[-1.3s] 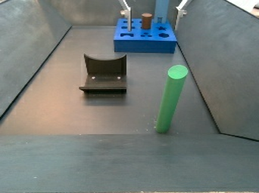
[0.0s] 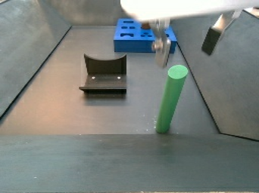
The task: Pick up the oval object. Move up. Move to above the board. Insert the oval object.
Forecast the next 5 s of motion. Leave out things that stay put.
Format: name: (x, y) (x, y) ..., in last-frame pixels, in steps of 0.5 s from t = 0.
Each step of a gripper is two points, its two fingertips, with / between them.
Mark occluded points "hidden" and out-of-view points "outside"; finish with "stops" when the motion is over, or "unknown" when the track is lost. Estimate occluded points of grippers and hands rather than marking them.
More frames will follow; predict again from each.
green oval peg: (171, 99) (172, 98) (172, 97) (172, 97) (170, 95) (167, 93) (172, 76) (175, 48) (178, 19) (182, 0) (171, 2)
gripper: (163, 65)/(203, 54) (156, 96)/(187, 78) (157, 106)/(183, 86) (165, 97)/(176, 88) (163, 95)/(174, 87) (161, 94)/(173, 86) (164, 77)/(177, 69) (166, 47)/(179, 40) (172, 10)/(186, 5) outside outside

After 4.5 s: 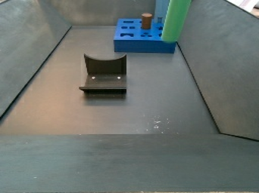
green oval peg: (182, 0) (171, 2) hidden hidden hidden hidden hidden hidden (146, 1) (147, 2) (145, 4)

